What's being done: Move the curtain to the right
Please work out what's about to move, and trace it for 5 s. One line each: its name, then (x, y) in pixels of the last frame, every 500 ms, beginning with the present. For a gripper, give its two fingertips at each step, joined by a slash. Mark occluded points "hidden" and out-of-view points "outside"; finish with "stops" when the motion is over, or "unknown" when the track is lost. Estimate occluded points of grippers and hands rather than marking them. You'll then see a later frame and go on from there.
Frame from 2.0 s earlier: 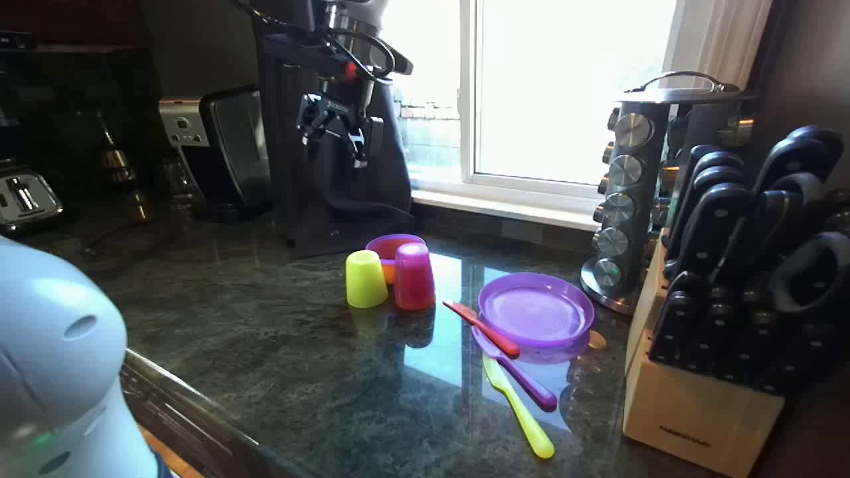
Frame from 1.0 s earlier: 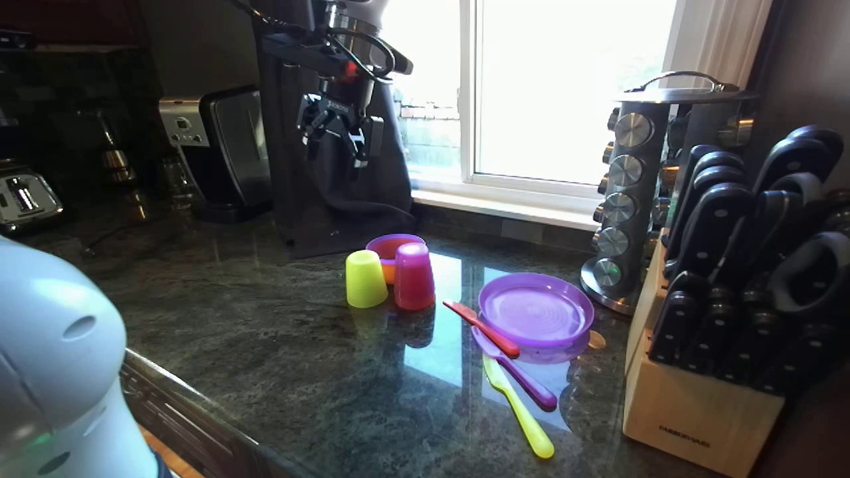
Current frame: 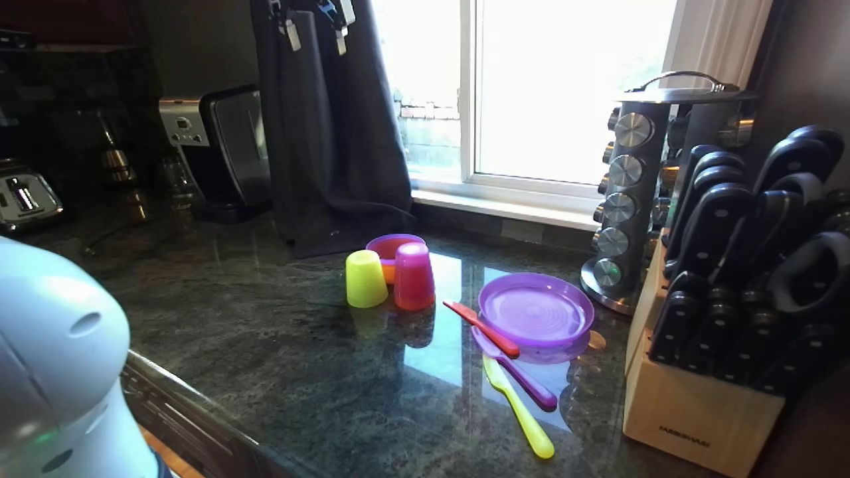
dark curtain: (332, 122) (332, 122) (332, 122) (332, 122) (332, 122) (332, 122) (332, 122) (332, 122) (333, 119) (340, 118) (355, 116)
gripper: (341, 54)/(299, 52) outside outside outside outside outside outside outside outside outside outside

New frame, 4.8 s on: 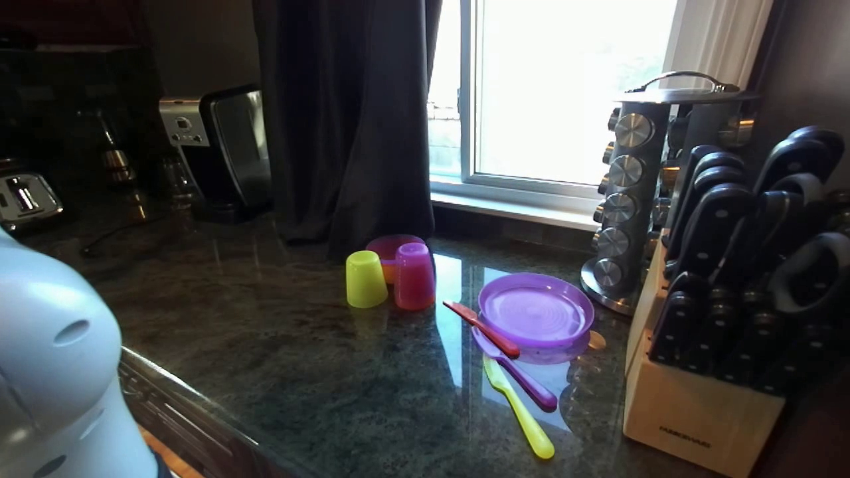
dark curtain: (351, 117) (362, 116) (368, 115) (396, 116) (458, 120) (482, 123) (489, 124) (494, 125) (506, 126) (508, 127) (517, 129)

